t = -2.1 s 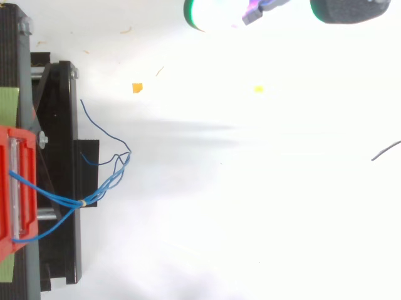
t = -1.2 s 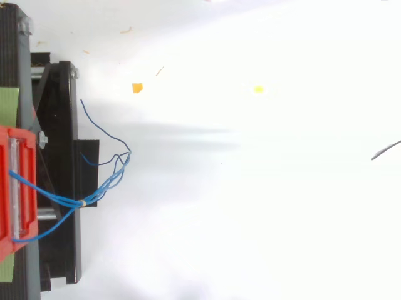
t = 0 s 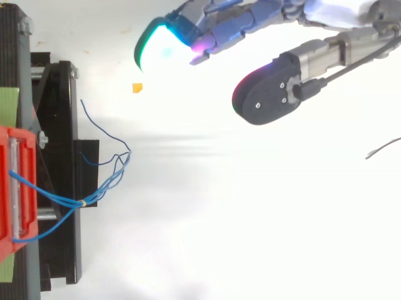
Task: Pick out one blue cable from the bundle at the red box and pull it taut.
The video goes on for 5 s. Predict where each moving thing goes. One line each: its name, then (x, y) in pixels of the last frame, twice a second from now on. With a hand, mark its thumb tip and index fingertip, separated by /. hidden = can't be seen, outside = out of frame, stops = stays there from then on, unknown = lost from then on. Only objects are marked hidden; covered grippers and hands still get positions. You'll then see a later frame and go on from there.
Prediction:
blue cable: (100, 187) (100, 187) (100, 187) (100, 187) (100, 187) (104, 190) (109, 194) (115, 198) (116, 204) (116, 212) (116, 219)
blue cable: (98, 189) (98, 189) (98, 189) (98, 189) (98, 189) (101, 191) (107, 195) (113, 199) (115, 204) (115, 210) (116, 216)
blue cable: (97, 189) (97, 189) (97, 189) (97, 189) (97, 189) (102, 190) (110, 192) (117, 193) (120, 198) (121, 204) (122, 209)
robot hand: (236, 112)/(150, 71) (204, 146)/(139, 104) (178, 165)/(120, 130) (158, 189)/(100, 155) (138, 214)/(81, 179) (130, 226)/(79, 193) (131, 229)/(90, 199) (131, 233)/(101, 205) (127, 232)/(102, 212) (122, 229)/(101, 219) (117, 226)/(100, 226)

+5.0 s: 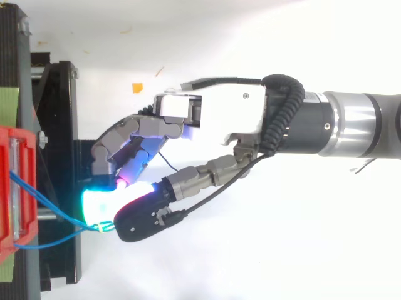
blue cable: (116, 219) (120, 220) (122, 220) (123, 221) (122, 220) (122, 221) (122, 222) (122, 222) (123, 221) stops
blue cable: (122, 209) (127, 211) (130, 210) (128, 209) (126, 205) (124, 202) (123, 201) (126, 202) stops
robot hand: (117, 226)/(100, 226) (131, 240)/(105, 227) (135, 242)/(108, 227) (133, 241)/(108, 226) (128, 233)/(105, 226) (126, 219)/(106, 226) (127, 206)/(108, 226) (134, 211)/(111, 225) (140, 223)/(112, 224) (138, 223)/(113, 223) (137, 222)/(114, 221)

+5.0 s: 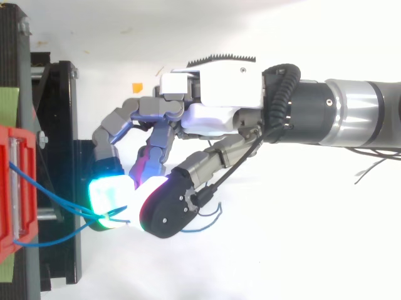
robot hand: (137, 222)/(114, 221) (130, 220)/(116, 220) (128, 220)/(116, 220) (130, 223)/(117, 219) (133, 226)/(117, 219) (131, 225)/(115, 219) (130, 224)/(114, 219) (135, 228)/(116, 218) (138, 230)/(116, 217) (132, 223)/(113, 218) (127, 215)/(110, 219)

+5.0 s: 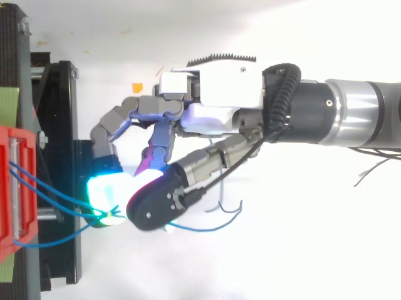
blue cable: (132, 216) (135, 200) (128, 197) (122, 194) (120, 196) (120, 199) (122, 205) (124, 204) (126, 204) (126, 203) (124, 197)
blue cable: (118, 210) (117, 184) (119, 198) (122, 213) (124, 220) (125, 222) (126, 221) (127, 220) (127, 218) (127, 217) (123, 213)
blue cable: (127, 199) (120, 179) (125, 192) (129, 205) (132, 212) (122, 216) (116, 216) (117, 214) (118, 213) (116, 212) (108, 208)
robot hand: (127, 215)/(110, 219) (109, 176)/(110, 218) (121, 200)/(112, 218) (134, 224)/(113, 217) (138, 236)/(114, 217) (148, 245)/(110, 222) (138, 219)/(106, 222) (135, 222)/(107, 221) (132, 224)/(108, 220) (131, 224)/(108, 219) (131, 218)/(112, 215)

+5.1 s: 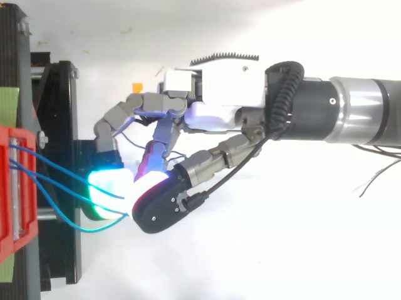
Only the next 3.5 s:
blue cable: (124, 196) (127, 190) (126, 181) (130, 175) (137, 167) (135, 168) (137, 168) (141, 167)
blue cable: (123, 212) (125, 213) (117, 213) (110, 209) (105, 203) stops
blue cable: (107, 208) (102, 205) (97, 200) (95, 192) (98, 184) stops
robot hand: (132, 217)/(113, 214) (144, 211)/(125, 205) (145, 202)/(125, 197) (163, 198)/(143, 193) (196, 195)/(177, 190) stops

